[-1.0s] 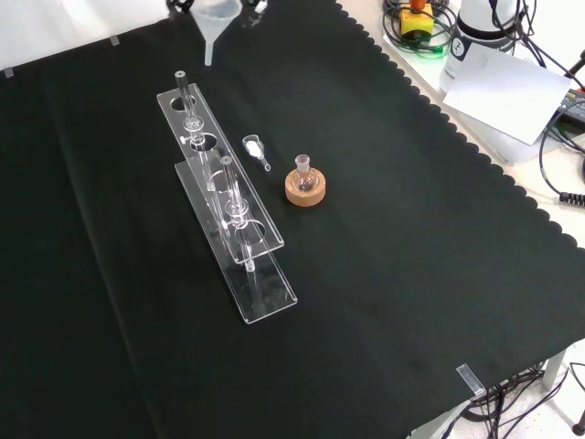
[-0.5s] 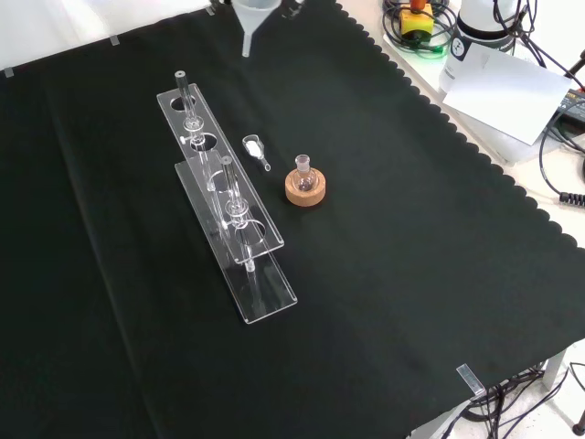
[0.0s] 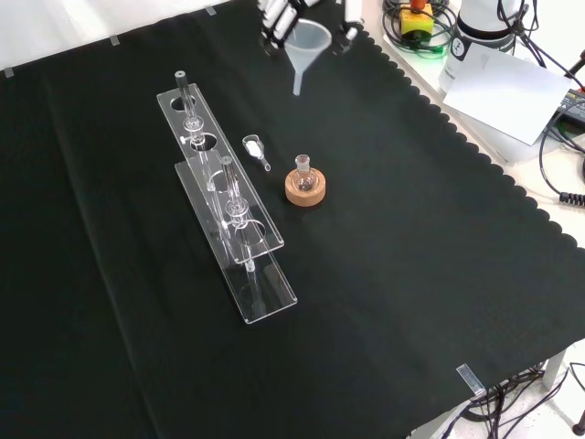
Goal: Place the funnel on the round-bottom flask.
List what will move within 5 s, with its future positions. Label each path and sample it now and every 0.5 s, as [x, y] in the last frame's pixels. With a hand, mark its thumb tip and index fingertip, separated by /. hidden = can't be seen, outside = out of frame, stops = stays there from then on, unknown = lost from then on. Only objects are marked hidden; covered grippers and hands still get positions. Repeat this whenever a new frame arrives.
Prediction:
translucent plastic funnel: [305, 48] [321, 84] [319, 101] [317, 108] [312, 114] [304, 121] [302, 126] [305, 131] [309, 136] stops
white five-fingered robot hand: [336, 50]/[272, 53] [354, 83]/[290, 94] [351, 101]/[289, 112] [349, 108]/[287, 120] [344, 113]/[282, 126] [335, 119]/[275, 133] [333, 124]/[273, 138] [336, 130]/[277, 144] [340, 135]/[280, 150] stops

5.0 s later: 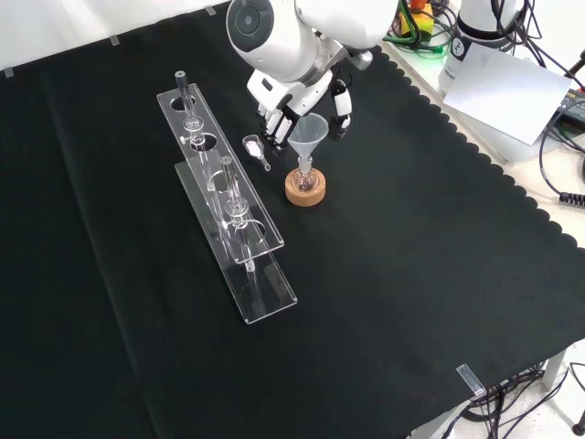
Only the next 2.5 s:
white five-fingered robot hand: [337, 135]/[279, 150] [338, 135]/[277, 151] [338, 136]/[276, 153] [339, 138]/[274, 156] [345, 141]/[276, 159] [348, 140]/[276, 156]

